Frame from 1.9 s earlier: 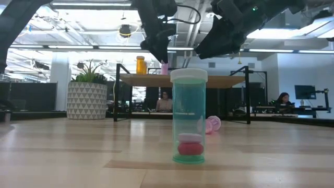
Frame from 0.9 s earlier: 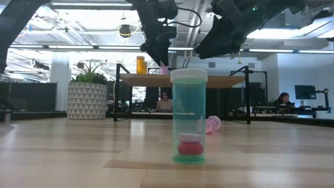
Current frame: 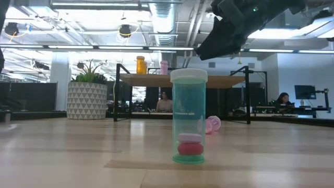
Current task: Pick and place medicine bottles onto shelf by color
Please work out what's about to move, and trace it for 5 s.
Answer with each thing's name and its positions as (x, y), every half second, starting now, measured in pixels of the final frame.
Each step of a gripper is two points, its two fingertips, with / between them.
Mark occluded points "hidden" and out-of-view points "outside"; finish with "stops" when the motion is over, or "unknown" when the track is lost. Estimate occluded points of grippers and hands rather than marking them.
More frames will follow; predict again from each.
robot's left gripper: outside (171, 3)/outside (154, 27)/(155, 19) (148, 30)/(147, 22) (144, 21)/(142, 12) (141, 26)/(139, 17) (139, 30)/(137, 22) (139, 32)/(137, 24) (139, 32)/(137, 24) (137, 36)/(135, 28) (138, 35)/(135, 28)
robot's right gripper: (197, 54)/(201, 59) (200, 57)/(204, 62) (199, 56)/(205, 63) (203, 50)/(210, 63) (207, 61)/(216, 75) (209, 93)/(223, 106) (208, 95)/(222, 108) (209, 86)/(223, 103) (204, 87)/(221, 99) (200, 108)/(222, 115) (207, 127)/(230, 132)

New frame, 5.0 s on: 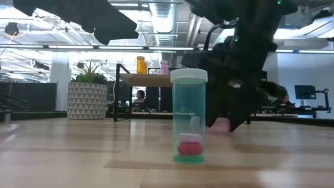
pink medicine bottle: (211, 125) (209, 125) (204, 118) (190, 93) (169, 59) (166, 39) (169, 12) (170, 6) (171, 5) (171, 1) (171, 0)
robot's left gripper: (138, 35)/(135, 28) (138, 34)/(136, 27) (138, 34)/(136, 26) (141, 19)/(137, 8) (143, 8)/outside (143, 2)/outside (152, 15)/(149, 1) (163, 17)/(160, 0) (165, 21)/outside (165, 11)/outside (165, 12)/outside
robot's right gripper: (207, 127)/(230, 132) (216, 132)/(232, 133) (218, 130)/(226, 130) (191, 93)/(198, 96) (178, 62)/(184, 68) (173, 52)/(178, 59) (171, 14)/(174, 24) (170, 13)/(173, 23) (169, 10)/(171, 21) (167, 3)/(169, 14) (167, 1)/(169, 12)

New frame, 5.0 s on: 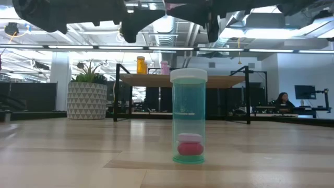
pink medicine bottle: (171, 0) (170, 1) (170, 1) (169, 1) (167, 4) (163, 14) (161, 22) stops
robot's left gripper: (165, 12)/outside (168, 13)/outside (168, 13)/outside (168, 9)/outside (168, 8)/(168, 1) (162, 26)/(162, 21) (161, 31)/(161, 26) stops
robot's right gripper: (167, 1)/(169, 12) (166, 4)/(169, 15) (166, 5)/(169, 15) (166, 5)/(169, 15) (166, 2)/(169, 18) (174, 2)/(178, 22) (169, 8)/(174, 26) (167, 2)/(170, 21) outside/(165, 16) (151, 4)/(154, 24) (151, 3)/(154, 23)

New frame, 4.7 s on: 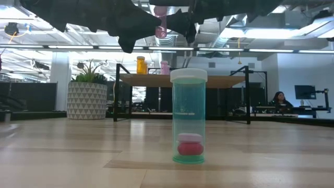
pink medicine bottle: (161, 22) (161, 22) (160, 23) (160, 24) (160, 30) (161, 37) (163, 43) (164, 46) (165, 47) (166, 49) (164, 57)
robot's left gripper: (161, 30)/(160, 24) (161, 30)/(160, 24) (161, 30)/(160, 25) (161, 33)/(160, 24) (152, 43)/(152, 33) (145, 37)/(146, 28) (143, 38)/(144, 30) (140, 28)/(139, 20) (134, 21)/(133, 12) (115, 15)/(113, 3) (111, 16)/(107, 4)
robot's right gripper: (151, 3)/(154, 23) (152, 4)/(154, 23) (152, 9)/(153, 19) (152, 10)/(153, 20) (152, 17)/(154, 26) (154, 27)/(156, 34) (156, 34)/(159, 41) (157, 36)/(160, 42) (156, 33)/(159, 38) (161, 42)/(165, 45) (154, 50)/(158, 54)

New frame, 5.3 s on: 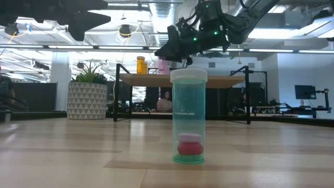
robot's right gripper: (155, 53)/(159, 57) (156, 58)/(160, 61) (157, 59)/(161, 63) (157, 57)/(162, 62) (158, 54)/(164, 60) (167, 33)/(172, 40) outside/(183, 10) (223, 12)/(222, 30) (297, 52)/(298, 59) outside outside

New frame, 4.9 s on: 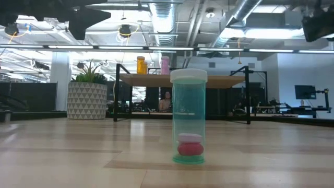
green medicine bottle: hidden hidden hidden hidden hidden (270, 67) (216, 43) (208, 52) (200, 62) (192, 69) (191, 69)
robot's left gripper: (111, 14)/(107, 0) (111, 14)/(107, 0) (111, 14)/(107, 0) (111, 14)/(107, 0) (111, 14)/(107, 0) (111, 14)/(107, 0) (111, 16)/(107, 3) (110, 19)/(107, 6) (110, 23)/(106, 12) stops
robot's right gripper: outside outside outside outside outside (264, 54)/(266, 60) (212, 33)/(215, 38) (191, 45)/(195, 47) (191, 61)/(194, 63) (192, 65)/(195, 67) (190, 64)/(193, 66)

